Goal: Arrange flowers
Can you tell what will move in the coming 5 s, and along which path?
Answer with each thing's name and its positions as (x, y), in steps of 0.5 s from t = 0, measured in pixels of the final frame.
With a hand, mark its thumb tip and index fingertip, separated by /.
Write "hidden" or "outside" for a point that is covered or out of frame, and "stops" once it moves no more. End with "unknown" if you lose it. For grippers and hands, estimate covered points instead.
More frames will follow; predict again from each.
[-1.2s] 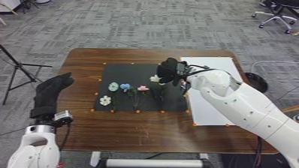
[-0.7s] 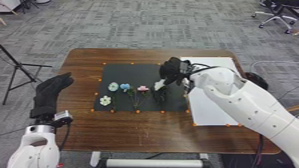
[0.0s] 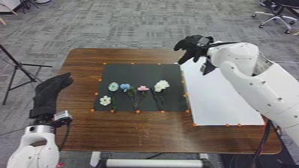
dark blue flower: hidden hidden hidden (208, 69) (201, 66) (179, 94) (171, 97) stops
left robot hand: (72, 81)/(70, 74) (72, 81)/(70, 74) (72, 81)/(70, 73) (72, 80)/(69, 73) (71, 80)/(68, 73) (72, 80)/(70, 73) (73, 81)/(71, 73) (73, 81)/(71, 73) (73, 81)/(71, 73) (75, 82)/(73, 76) (82, 82)/(82, 75)
right robot hand: (179, 63)/(175, 49) (192, 68)/(193, 55) (200, 71)/(201, 62) (205, 70)/(205, 65) (199, 69)/(198, 63) (179, 95)/(177, 91) (172, 98)/(172, 93) (185, 78)/(184, 69) (198, 58)/(197, 45) (241, 48)/(250, 33) (216, 67)/(222, 55)

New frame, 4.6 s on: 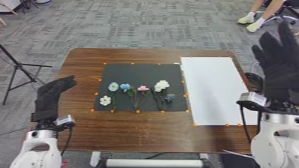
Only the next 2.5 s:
left robot hand: (76, 83)/(74, 77) (84, 82)/(84, 75) (88, 94)/(85, 79) (85, 97)/(83, 82) (83, 99)/(81, 85) (70, 91)/(70, 72)
right robot hand: (254, 48)/(266, 33) (206, 72)/(212, 61) (214, 85)/(212, 76) (209, 84)/(211, 73) (204, 84)/(210, 69) (218, 75)/(227, 59)

